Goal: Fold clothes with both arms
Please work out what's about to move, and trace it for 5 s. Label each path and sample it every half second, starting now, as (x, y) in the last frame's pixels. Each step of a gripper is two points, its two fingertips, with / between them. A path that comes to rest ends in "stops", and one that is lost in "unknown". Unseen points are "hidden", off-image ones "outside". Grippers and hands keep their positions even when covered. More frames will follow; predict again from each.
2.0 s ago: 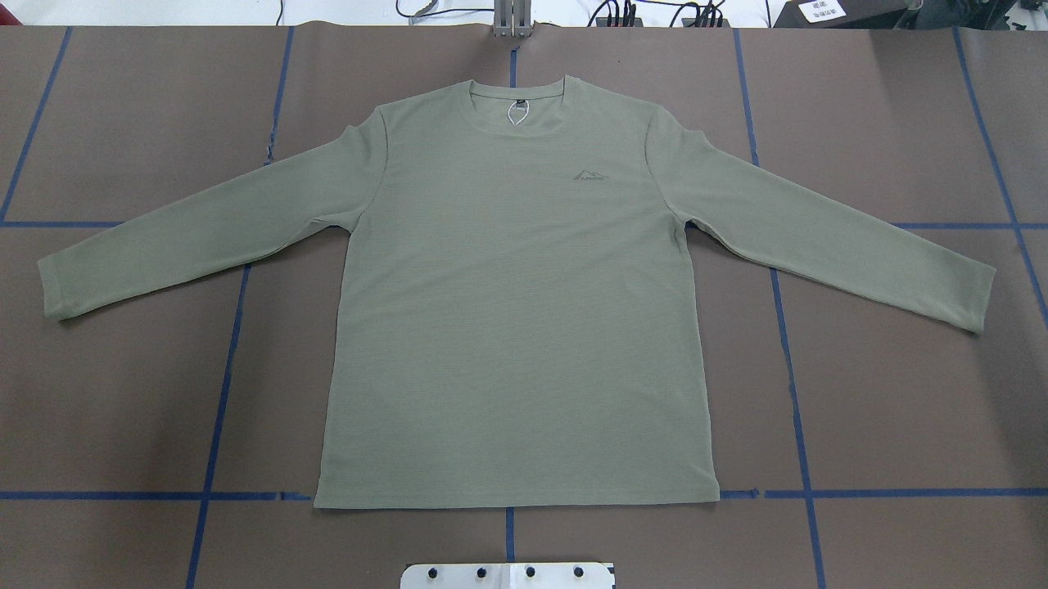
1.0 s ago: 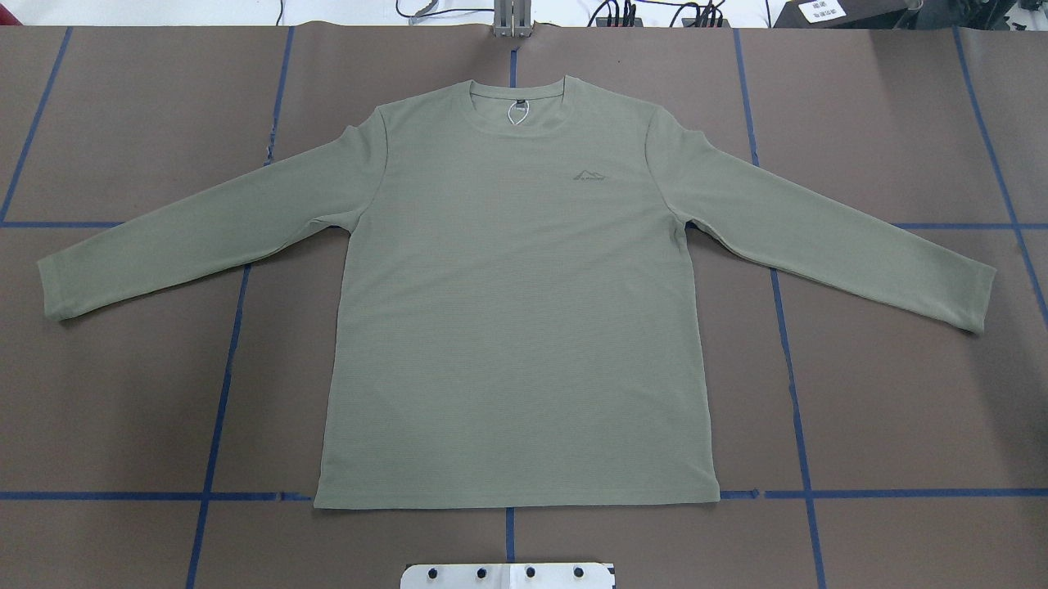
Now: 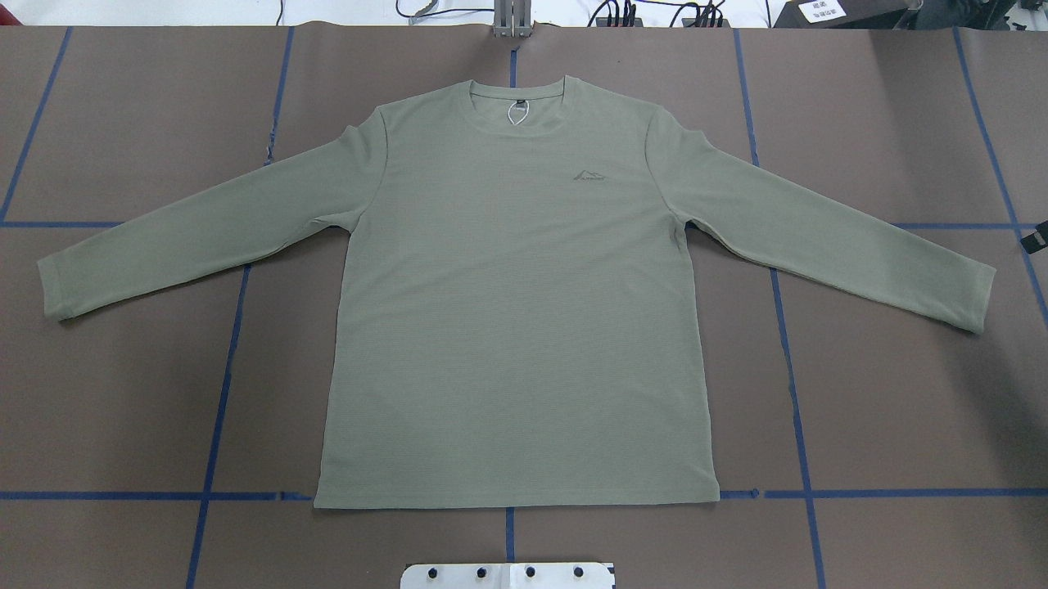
robot's right gripper: (1028, 248)/outside (1002, 264)/outside (972, 275)/(1021, 259) (972, 284)/(1021, 269) (958, 294)/(1006, 279) (961, 303)/(1008, 288) (961, 305)/(1004, 291) (967, 302)/(987, 296) (970, 295)/(977, 292) (973, 277)/(975, 276) (902, 212)/(905, 212)

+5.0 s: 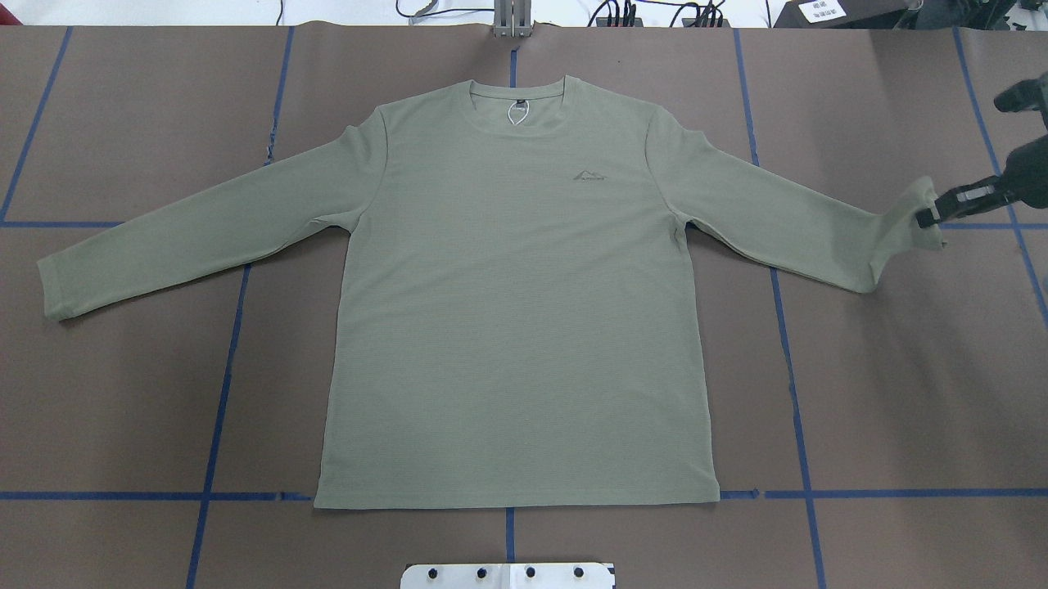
green long-sleeve shirt: (511, 286) (491, 286) (478, 290) stops
robot's right gripper: (913, 219)/(915, 219) (738, 159)/(741, 160) (564, 115)/(568, 116) (464, 152)/(468, 152) (436, 190)/(440, 189) (415, 173)/(419, 172) (393, 178)/(397, 177) (387, 194)/(391, 193) (335, 189)/(370, 183) (302, 189)/(370, 180) (353, 193)/(421, 187)

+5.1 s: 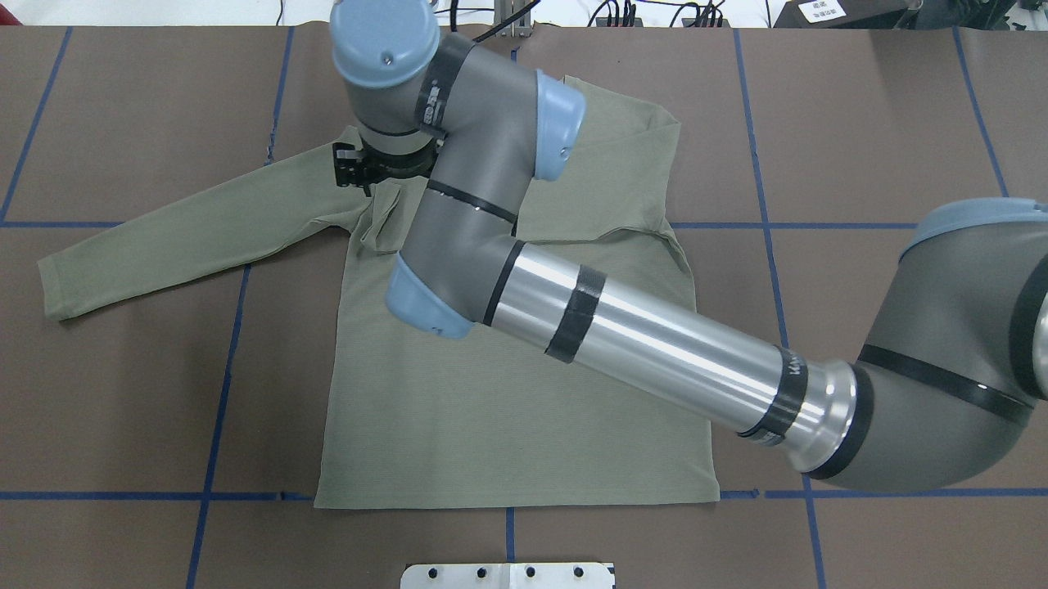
robot's left gripper: outside outside/(31, 218) outside/(46, 250) (11, 286)/(70, 270) (13, 289)/(72, 274) (13, 290)/(73, 276) (18, 290)/(72, 277) (20, 292)/(73, 278) (25, 293)/(74, 280) (37, 291)/(71, 283) (55, 287)/(65, 284)
robot's right gripper: (376, 190)/(445, 185) (552, 180)/(621, 181) (719, 169)/(789, 163) (767, 173)/(837, 164) stops

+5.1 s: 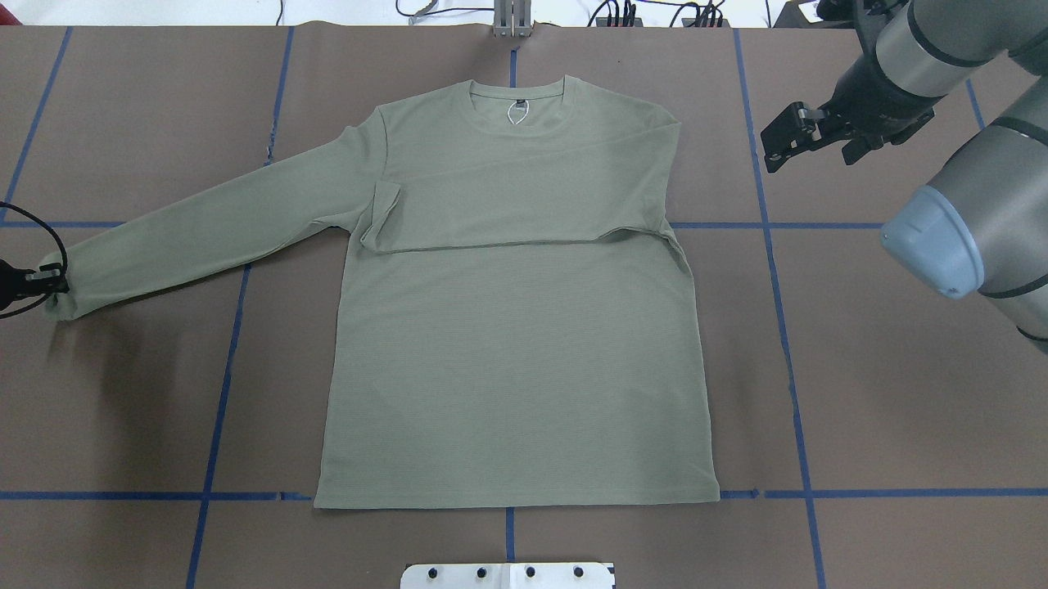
green long-sleeve shirt: (475, 291) (476, 291) (482, 291) (496, 293) (511, 296) stops
robot's left gripper: (59, 286)/(64, 284) (70, 281)/(72, 281) (130, 259)/(132, 258) (257, 185)/(260, 184) (430, 93)/(432, 91) (591, 92)/(594, 91) (614, 155)/(616, 153) (659, 241)/(668, 235) (626, 268)/(678, 240) (540, 253)/(600, 230) (397, 261)/(460, 252)
robot's right gripper: (770, 167)/(841, 159) (771, 167)/(842, 159) (791, 178)/(862, 172) (843, 193)/(915, 187) (904, 209)/(976, 200) (940, 214)/(1010, 205) (937, 210)/(1006, 202) (931, 206)/(998, 199) (917, 198)/(982, 191) (857, 211)/(921, 209) (783, 262)/(848, 264)

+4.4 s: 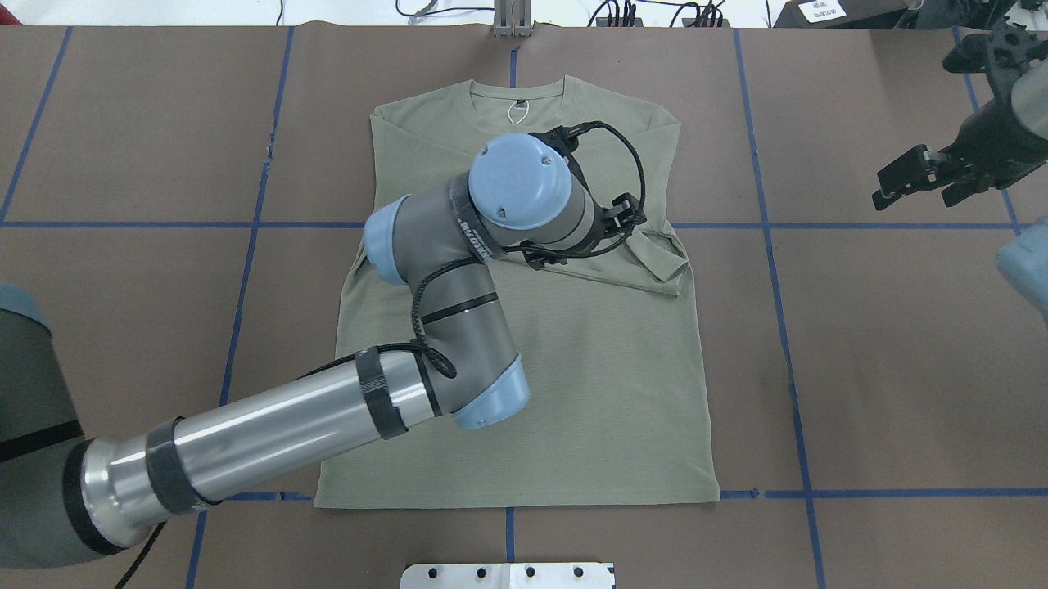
robot's left gripper: (564, 255)/(622, 230) (425, 258)/(487, 246) (309, 281)/(374, 281) (265, 295)/(332, 298) (271, 295)/(337, 298) (272, 296)/(339, 298) (272, 296)/(338, 299) (271, 296)/(338, 298) (271, 297)/(337, 299) (299, 380)/(364, 373) (304, 474)/(370, 459)
robot's right gripper: (877, 205)/(941, 201) (798, 247)/(862, 248) (736, 337)/(800, 340) (678, 442)/(743, 449) (670, 474)/(735, 482) (673, 478)/(733, 486) (678, 481)/(731, 488) (692, 488)/(709, 490) (696, 487)/(699, 488) (684, 481)/(687, 482) (682, 469)/(686, 470)

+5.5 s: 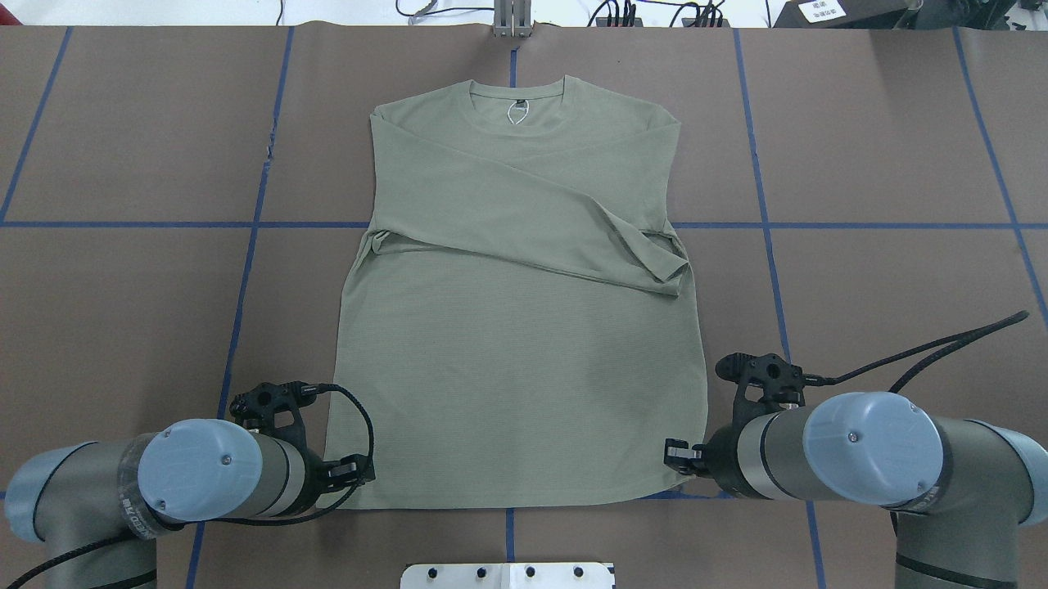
green long-sleeve shirt: (518, 299) (518, 299) (518, 299) (518, 299) (518, 299) (518, 299) (518, 311) (521, 337) (521, 330) (522, 323) (519, 303)
robot's left gripper: (299, 490)/(360, 475) (304, 495)/(358, 481) (311, 503)/(359, 491) (317, 500)/(352, 491) (328, 498)/(344, 494) (335, 494)/(339, 493) (319, 503)/(322, 502) (316, 566)/(320, 565) outside (294, 501)/(298, 500) (290, 330)/(294, 330)
robot's right gripper: (683, 465)/(686, 466) (683, 463)/(686, 464) (683, 461)/(686, 461) (682, 458)/(686, 459) (683, 457)/(687, 458) (684, 455)/(688, 456) (699, 463)/(703, 464) (724, 536)/(728, 537) (755, 567)/(759, 568) (737, 438)/(741, 439) (701, 293)/(705, 295)

